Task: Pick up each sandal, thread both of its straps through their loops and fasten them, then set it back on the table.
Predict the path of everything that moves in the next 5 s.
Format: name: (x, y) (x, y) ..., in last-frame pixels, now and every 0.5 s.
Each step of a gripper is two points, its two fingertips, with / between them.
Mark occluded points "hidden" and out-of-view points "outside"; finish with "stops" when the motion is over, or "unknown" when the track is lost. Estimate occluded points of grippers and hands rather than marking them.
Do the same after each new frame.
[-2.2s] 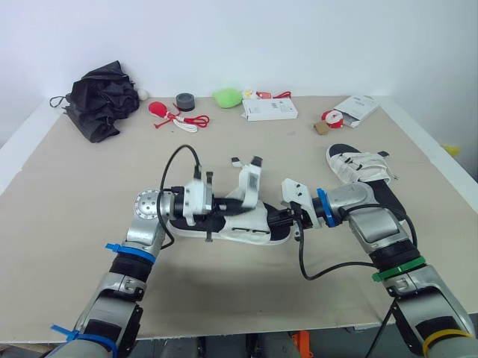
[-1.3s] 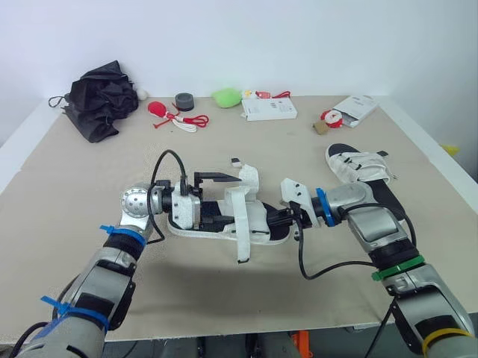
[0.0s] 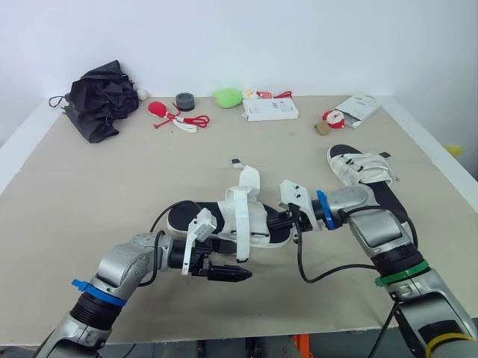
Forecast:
left gripper: (243, 248)/(252, 274) (250, 257)/(252, 259) (247, 238)/(249, 240) (244, 220)/(247, 222) (238, 214)/(240, 216) (240, 224)/(242, 226) (241, 224)/(243, 225) (243, 205)/(249, 205) (240, 205)/(246, 205) stops

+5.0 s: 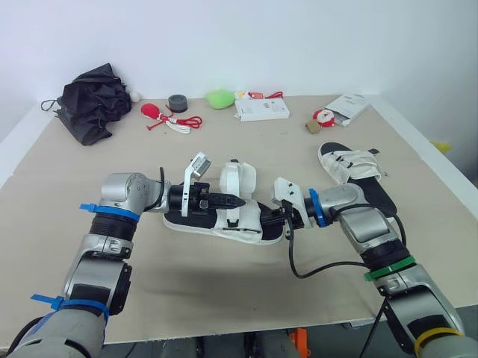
left gripper: (240, 203)/(246, 202) (238, 207)/(243, 207) (241, 214)/(246, 216) (242, 206)/(247, 206) (241, 208)/(245, 208) (243, 217)/(247, 219) (236, 223)/(239, 229) (202, 228)/(195, 258) (213, 239)/(210, 258) (224, 251)/(224, 257) (231, 238)/(233, 239)

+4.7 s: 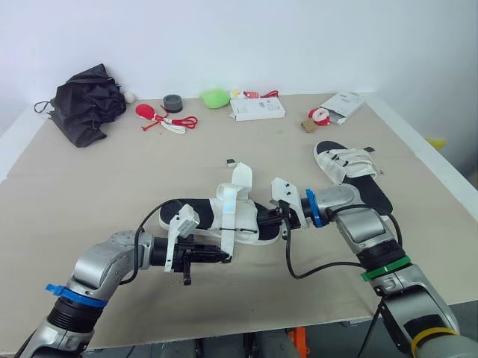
left gripper: (229, 255)/(230, 257) (233, 227)/(235, 227) (237, 199)/(239, 197) (239, 186)/(241, 184) (238, 183)/(240, 181) (232, 185)/(235, 176) (225, 182)/(230, 164) (233, 172)/(240, 154) (249, 170)/(255, 156) (254, 164)/(259, 157) (258, 166)/(261, 165)

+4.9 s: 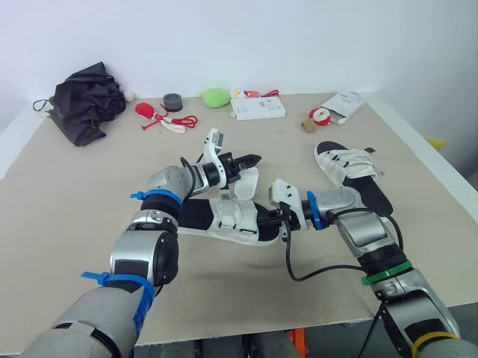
white sandal with black insole: (222, 220) (221, 233) (220, 245) (220, 248) (220, 248) (220, 248) (219, 248) (218, 247) (218, 247) (219, 243) (222, 234)
left gripper: (258, 160)/(261, 157) (256, 192)/(257, 195) (253, 225)/(253, 233) (246, 233)/(244, 238) (260, 219)/(256, 223) (267, 209)/(258, 220) (270, 187)/(258, 217) (262, 202)/(251, 238) (246, 249)/(233, 278) (233, 267)/(224, 289) (228, 246)/(227, 259)

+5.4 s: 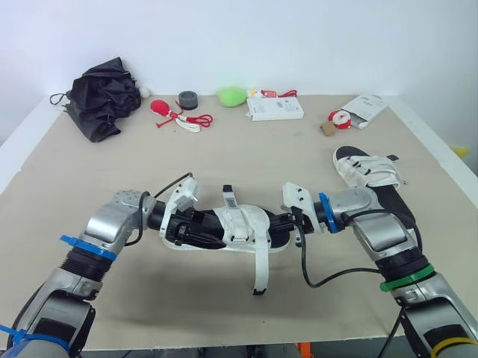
white sandal with black insole: (228, 228) (230, 229) (232, 233) (230, 227) (228, 220) (231, 226) (229, 218) (232, 211) stops
left gripper: (226, 236)/(226, 245) (245, 245)/(249, 257) (251, 255)/(257, 267) (251, 251)/(260, 265) (252, 244)/(262, 260) (267, 258)/(273, 263) (244, 246)/(254, 258) (247, 240)/(258, 251) (246, 251)/(256, 264) (261, 267)/(273, 282) (258, 266)/(260, 268)

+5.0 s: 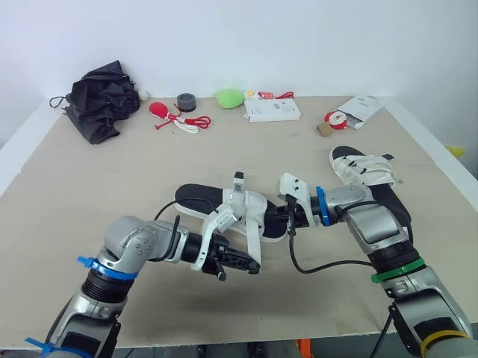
left gripper: (258, 266)/(260, 268) (254, 234)/(257, 237) (255, 214)/(257, 216) (261, 210)/(263, 212) (259, 222)/(260, 225) (258, 223)/(258, 226) (256, 220)/(256, 229) (267, 209)/(270, 219) (267, 206)/(271, 207) (262, 207)/(265, 216) (258, 211)/(260, 233)

